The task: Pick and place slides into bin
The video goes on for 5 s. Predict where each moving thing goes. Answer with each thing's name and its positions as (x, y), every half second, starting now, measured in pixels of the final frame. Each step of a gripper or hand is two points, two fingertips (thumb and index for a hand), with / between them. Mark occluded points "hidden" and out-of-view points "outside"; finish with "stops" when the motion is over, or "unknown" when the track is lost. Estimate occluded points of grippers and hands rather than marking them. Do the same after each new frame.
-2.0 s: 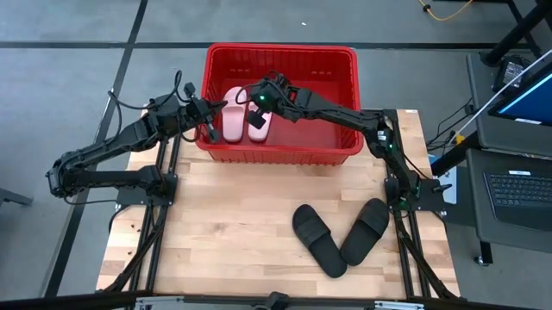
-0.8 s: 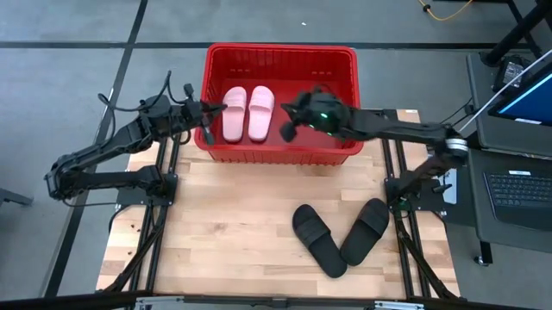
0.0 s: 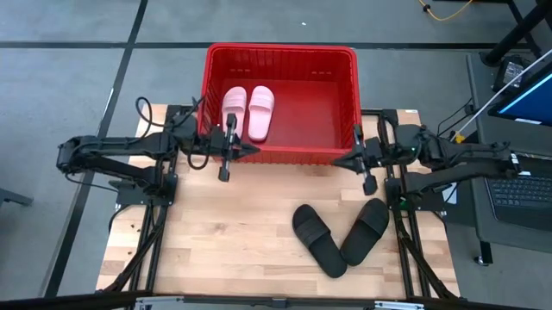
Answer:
robot's left gripper: (260, 151)/(260, 151) (260, 153)/(260, 153) (255, 155)/(254, 155) (235, 166)/(235, 166) stops
robot's right gripper: (330, 165)/(330, 164) (340, 195)/(340, 195) (331, 210)/(331, 210) (335, 226)/(335, 225) (334, 224)/(334, 223) (338, 232)/(338, 232) (330, 238)/(330, 237) (332, 236)/(333, 233) (334, 235)/(336, 229) (334, 236)/(337, 225) (331, 235)/(334, 224)

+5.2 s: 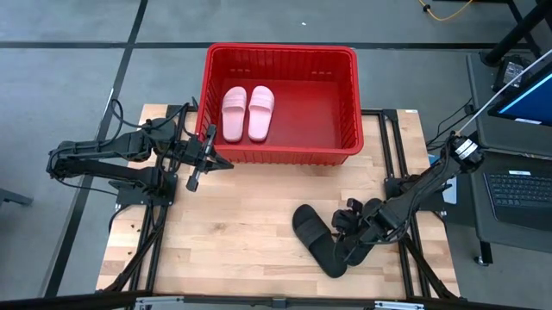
black slide sandal: (319, 240) (319, 240) (319, 240) (317, 237) (309, 238) (296, 225) (284, 183) (292, 142) (294, 138) (291, 134) (290, 133)
robot's left gripper: (233, 167)/(233, 167) (233, 167)/(233, 167) (233, 167)/(233, 167) (233, 167)/(233, 167) (233, 167)/(233, 167) (233, 167)/(233, 167) (234, 164)/(233, 164) (240, 144)/(240, 146) (258, 151)/(259, 159) (265, 139)/(270, 152) (281, 143)/(285, 154)
robot's right gripper: (331, 235)/(334, 224) (328, 238)/(330, 227) (325, 236)/(328, 226) (322, 228)/(324, 224) (316, 230)/(316, 229) (304, 210)/(304, 210) (293, 172)/(294, 171) (311, 137)/(311, 137) (311, 132)/(312, 132) (308, 127)/(309, 127) (306, 126)/(307, 126)

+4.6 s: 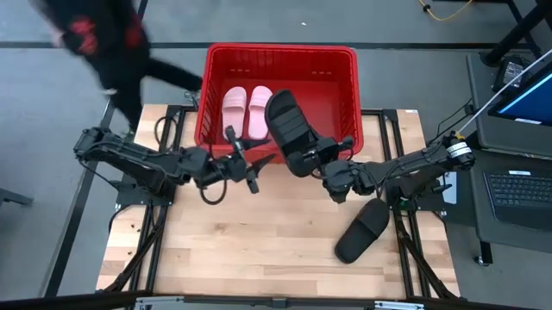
black slide sandal: (291, 133) (289, 133) (288, 132) (286, 131) (284, 129) (281, 127) (278, 124) (273, 115) (278, 112) (281, 90) (287, 86)
robot's left gripper: (270, 141)/(275, 153) (282, 141)/(287, 152) (283, 137)/(288, 148) (280, 128)/(284, 138) (278, 125)/(280, 131) (276, 123)/(277, 123) (271, 117)/(271, 117) (258, 105)/(258, 105) (267, 100)/(267, 100) (268, 78)/(268, 78) (276, 72)/(276, 72)
robot's right gripper: (308, 127)/(308, 126) (305, 126)/(306, 125) (302, 127)/(302, 127) (302, 127)/(302, 127) (300, 128)/(300, 128) (297, 130)/(297, 130) (287, 136)/(295, 131) (285, 154)/(289, 149) (284, 158)/(284, 157) (274, 139)/(274, 139) (275, 124)/(275, 124)

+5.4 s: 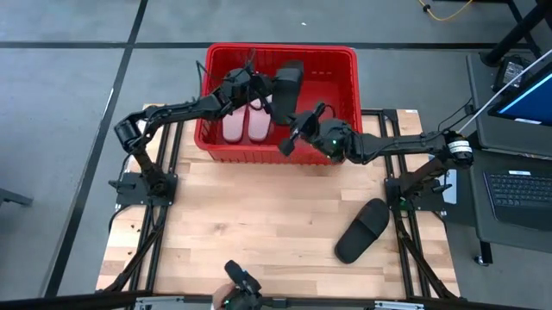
black slide sandal: (286, 92) (287, 100) (289, 107) (288, 110) stops
human hand: (231, 294)/(233, 284) (238, 287)/(242, 276) (241, 287)/(247, 276) (241, 285)/(247, 275) (241, 284)/(247, 274) (243, 284)/(248, 274) (243, 284)/(248, 274) (243, 284)/(248, 274) (242, 287)/(246, 277) outside outside
robot's left gripper: (278, 78)/(278, 79) (282, 87)/(282, 87) (284, 93)/(284, 93) (283, 97)/(283, 97) (281, 98)/(281, 98) (282, 101)/(282, 101) (282, 100)/(283, 101) (281, 98)/(284, 103) (281, 97)/(284, 102) (278, 76)/(280, 79) (271, 98)/(271, 98)

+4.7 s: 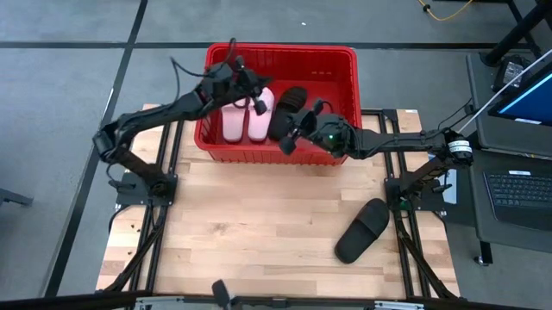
robot's left gripper: (274, 79)/(274, 79) (270, 111)/(270, 111) (245, 138)/(245, 138) (227, 155)/(227, 155) (227, 159)/(227, 159) stops
robot's right gripper: (279, 113)/(280, 113) (275, 123)/(275, 123) (275, 147)/(275, 147) (301, 200)/(301, 200) (319, 236)/(319, 236) (334, 246)/(334, 246) (354, 245)/(354, 245) (359, 241)/(360, 241) (355, 240)/(361, 238) (365, 235)/(371, 233) (367, 229)/(373, 227)

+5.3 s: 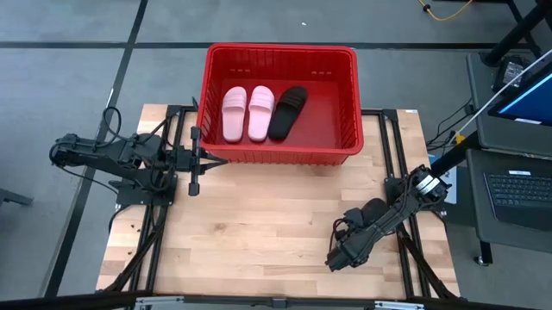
black slide sandal: (362, 231) (362, 230) (362, 229) (338, 227) (312, 219) (294, 196) (291, 151) (301, 117) (316, 96) (322, 94) (321, 103)
robot's left gripper: (228, 162)/(228, 163) (228, 162)/(228, 163) (228, 162)/(228, 163) (228, 162)/(228, 162) (228, 162)/(228, 162) (228, 161)/(228, 161) (228, 153)/(228, 154) (226, 140)/(226, 140) (226, 122)/(226, 122) (234, 115)/(234, 115) (234, 111)/(234, 111)
robot's right gripper: (365, 229)/(371, 227) (368, 226)/(373, 224) (370, 224)/(371, 223) (352, 221)/(353, 221) (323, 209)/(324, 208) (304, 187)/(305, 186) (301, 142)/(302, 141) (311, 104)/(312, 104) (326, 79)/(327, 79) (332, 82)/(332, 82) (327, 93)/(327, 92)

